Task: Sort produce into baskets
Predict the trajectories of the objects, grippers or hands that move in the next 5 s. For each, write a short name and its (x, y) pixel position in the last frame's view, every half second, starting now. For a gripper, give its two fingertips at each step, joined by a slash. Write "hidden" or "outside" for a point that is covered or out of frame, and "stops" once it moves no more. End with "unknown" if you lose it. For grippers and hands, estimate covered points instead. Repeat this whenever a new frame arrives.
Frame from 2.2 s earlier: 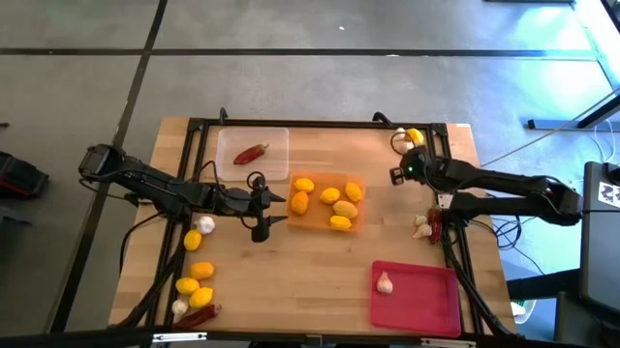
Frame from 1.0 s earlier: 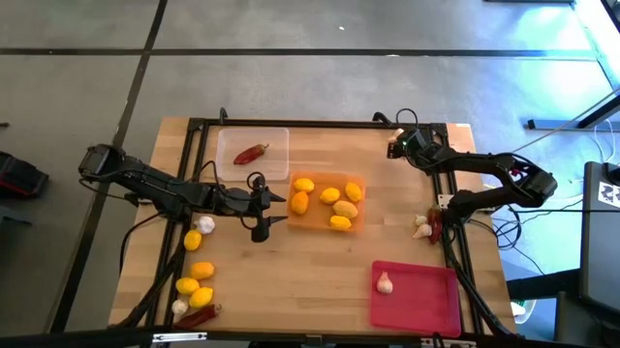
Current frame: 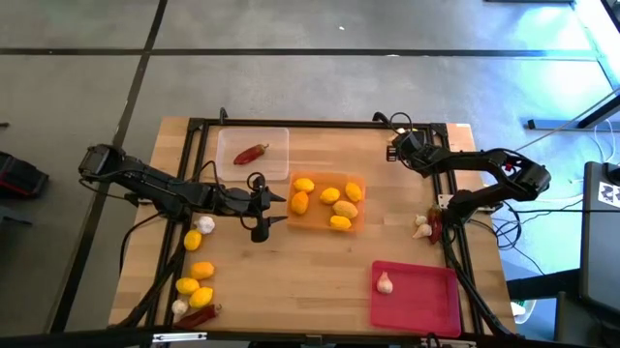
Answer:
garlic bulb: hidden hidden hidden hidden hidden (391, 246) (399, 281) (397, 295) (388, 299) (381, 298) (380, 298)
robot's right gripper: (405, 148)/(413, 148) (406, 151)/(411, 151) (402, 163)/(406, 162) (390, 181)/(393, 180) (384, 202)/(387, 200) (390, 243)/(392, 239) (402, 288)/(404, 284) (397, 299)/(399, 294) (386, 295)/(387, 290) (384, 298)/(388, 285) (378, 261)/(384, 249)

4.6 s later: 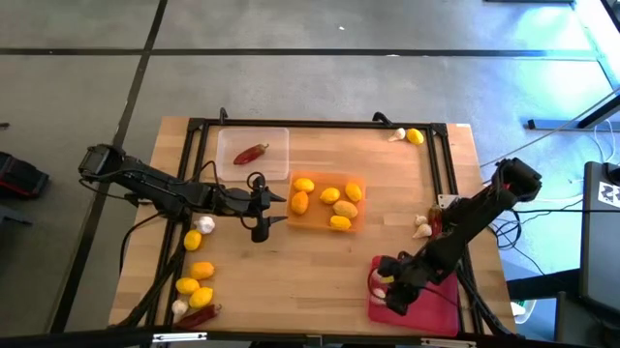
robot's right gripper: (385, 300)/(389, 286) (378, 244)/(385, 233) (405, 213)/(416, 204) (409, 219)/(421, 210) (415, 223)/(426, 214) (415, 223)/(426, 215) (418, 224)/(429, 216) (416, 225)/(425, 218) (416, 223)/(420, 218) (397, 221)/(402, 216) (396, 255)/(400, 249)

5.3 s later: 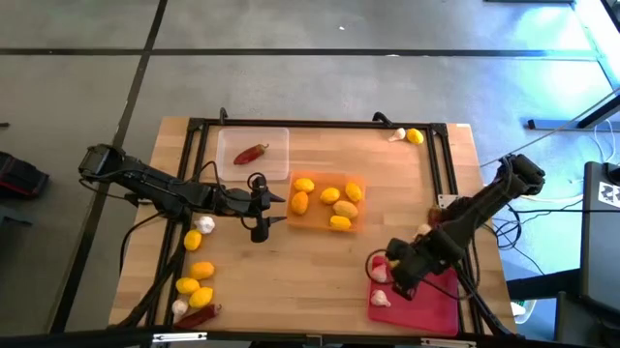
robot's right gripper: (404, 278)/(407, 272) (400, 287)/(402, 280) (399, 286)/(403, 275) (401, 278)/(408, 263) (412, 245)/(422, 232) (413, 241)/(422, 228) (413, 242)/(413, 226) (418, 241)/(417, 226) (424, 236)/(423, 225) (424, 234)/(423, 226) (411, 244)/(413, 236)

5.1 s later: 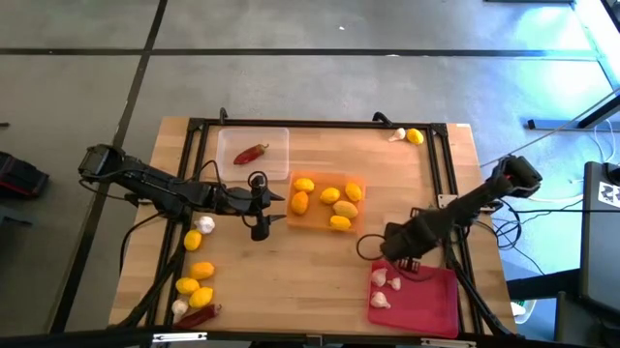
robot's right gripper: (411, 248)/(413, 240) (411, 282)/(414, 274) (411, 298)/(414, 289) (411, 298)/(418, 281) (394, 264)/(402, 248) (392, 213)/(402, 198) (388, 173)/(400, 161) (387, 144)/(400, 134) (393, 137)/(407, 130) (394, 140)/(408, 135) (395, 138)/(401, 136)

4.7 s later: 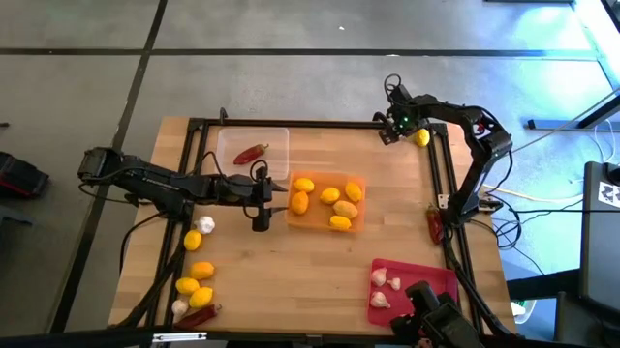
long-stemmed garlic bulb: hidden hidden (395, 133) hidden hidden hidden hidden (398, 247) (402, 279) hidden hidden
robot's right gripper: (393, 140)/(404, 135) (397, 140)/(402, 138) (392, 133)/(404, 128) (392, 134)/(400, 131) (395, 132)/(399, 130) (391, 148)/(395, 144) (386, 193)/(388, 188) (393, 236)/(395, 230) (403, 276)/(404, 270) (401, 281)/(403, 274) (409, 287)/(414, 273)

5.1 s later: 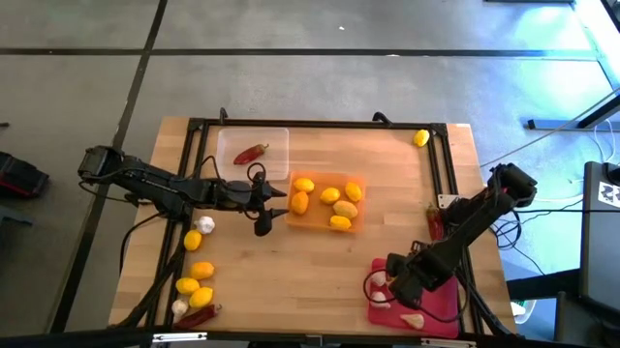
robot's right gripper: (409, 289)/(413, 273) (393, 256)/(398, 240) (388, 209)/(395, 194) (398, 163)/(408, 150) (410, 132)/(424, 123) (410, 124)/(425, 117) (409, 131)/(428, 125) (409, 139)/(427, 135) (405, 135)/(423, 133) (405, 141)/(423, 137) (398, 139)/(415, 132)

